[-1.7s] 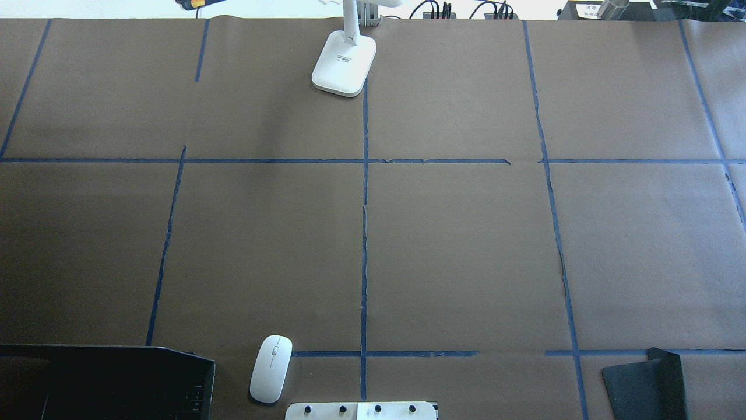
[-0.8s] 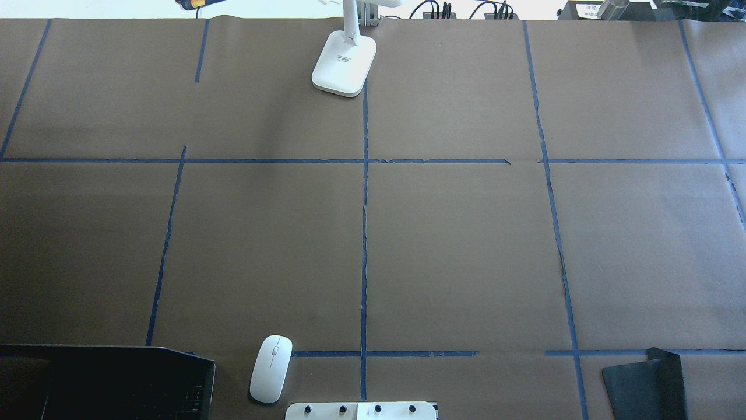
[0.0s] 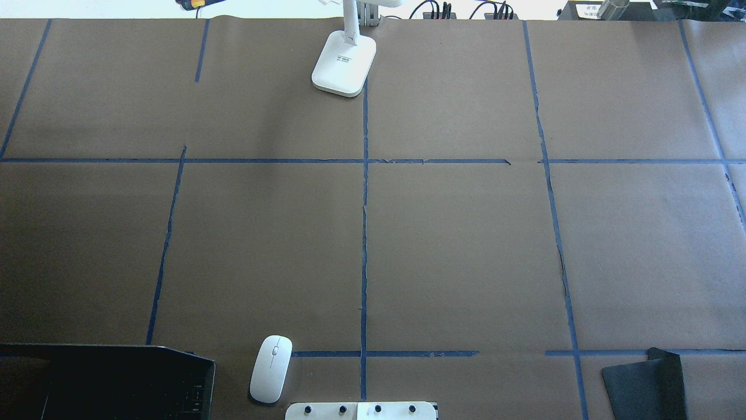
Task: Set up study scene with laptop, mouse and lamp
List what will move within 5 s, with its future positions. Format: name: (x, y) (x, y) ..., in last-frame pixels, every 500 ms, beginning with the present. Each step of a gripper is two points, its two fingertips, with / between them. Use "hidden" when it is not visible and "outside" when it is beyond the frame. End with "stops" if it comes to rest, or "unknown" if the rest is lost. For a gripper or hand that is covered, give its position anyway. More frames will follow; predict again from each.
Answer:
gray open laptop: (114, 406) (114, 406) (114, 406) (114, 406) (114, 406) (117, 402) (121, 398) (124, 388) (124, 351) (151, 295) (209, 215)
robot's left gripper: outside outside (22, 210)/(26, 256) (65, 275)/(50, 336) (78, 305)/(64, 367) (73, 323)/(60, 382) (77, 343)/(72, 367) (79, 338)/(78, 342) (61, 291)/(60, 295) (105, 228)/(104, 231) (184, 148)/(184, 151)

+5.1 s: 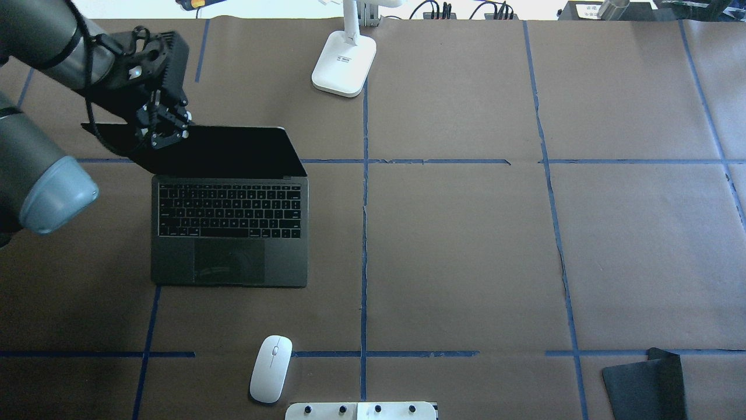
gray open laptop: (219, 199) (261, 159) (287, 134) (292, 126) stops
robot's left gripper: (197, 137)/(196, 140) (255, 87)/(255, 90) (287, 63)/(286, 65) (289, 57)/(289, 64) (280, 50)/(280, 67) (197, 58)/(200, 99) (108, 69)/(118, 115) (26, 88)/(45, 127) outside outside outside
robot's right gripper: outside outside outside outside outside outside outside outside outside outside (736, 257)/outside

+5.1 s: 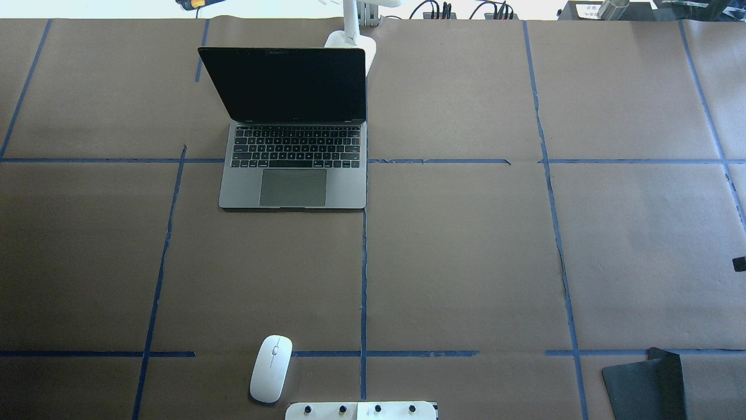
dark mouse pad: (648, 397) (648, 397) (648, 397) (648, 397) (648, 397) (645, 399) (636, 397) (606, 369) (537, 289) (457, 210) (425, 173)
robot's right gripper: (735, 265)/outside (717, 304)/outside (672, 335)/(717, 338) (655, 368)/(700, 372) (660, 374)/(702, 378) (654, 374)/(675, 376) (659, 372)/(659, 372) (624, 335)/(625, 335) (559, 254)/(559, 254) (477, 175)/(477, 175) (445, 140)/(446, 140)

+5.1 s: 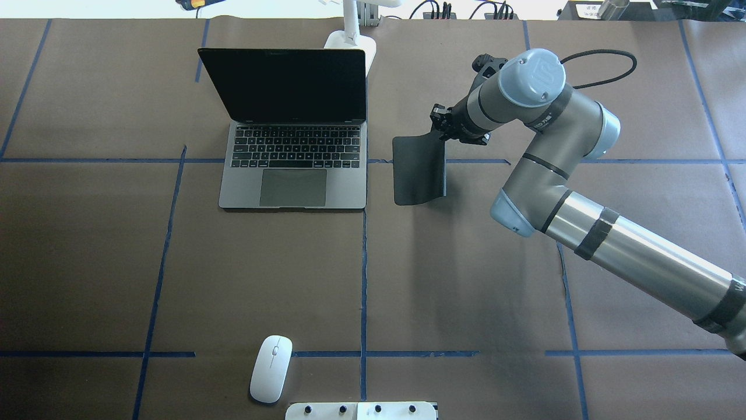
robot's left gripper: outside outside outside outside outside/(26, 200) (73, 228)/(116, 238) (175, 296)/(221, 304) (222, 354)/(267, 364) (237, 375)/(282, 387) (241, 379)/(287, 391) (253, 379)/(298, 390)
robot's right gripper: (443, 137)/(444, 138) (434, 130)/(439, 133) (435, 122)/(466, 134) (497, 119)/(538, 123) (628, 127)/(669, 120) outside outside stops

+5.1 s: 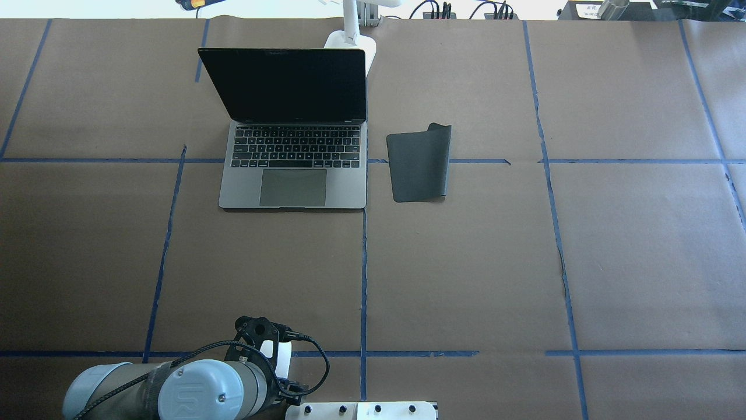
white computer mouse: (272, 369) (276, 359) (306, 315) (346, 263) (397, 209) (433, 167) stops
robot's left gripper: (255, 378)/(297, 388) (263, 365)/(293, 372) (278, 338)/(308, 344) (327, 272)/(359, 277) (394, 205)/(424, 206) (419, 174)/(448, 173) (421, 171)/(450, 169) (422, 168)/(464, 165) (413, 173)/(458, 168) (318, 199)/(366, 202) (212, 200)/(259, 213)

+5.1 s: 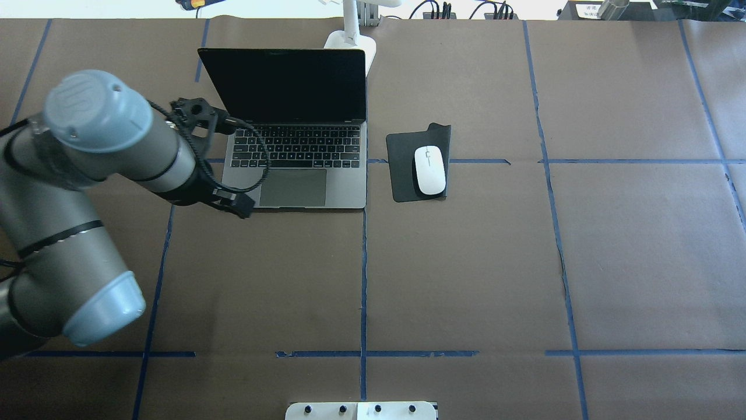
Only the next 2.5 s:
robot's left gripper: (196, 198)/(242, 212) (79, 178)/(122, 198) outside outside outside outside

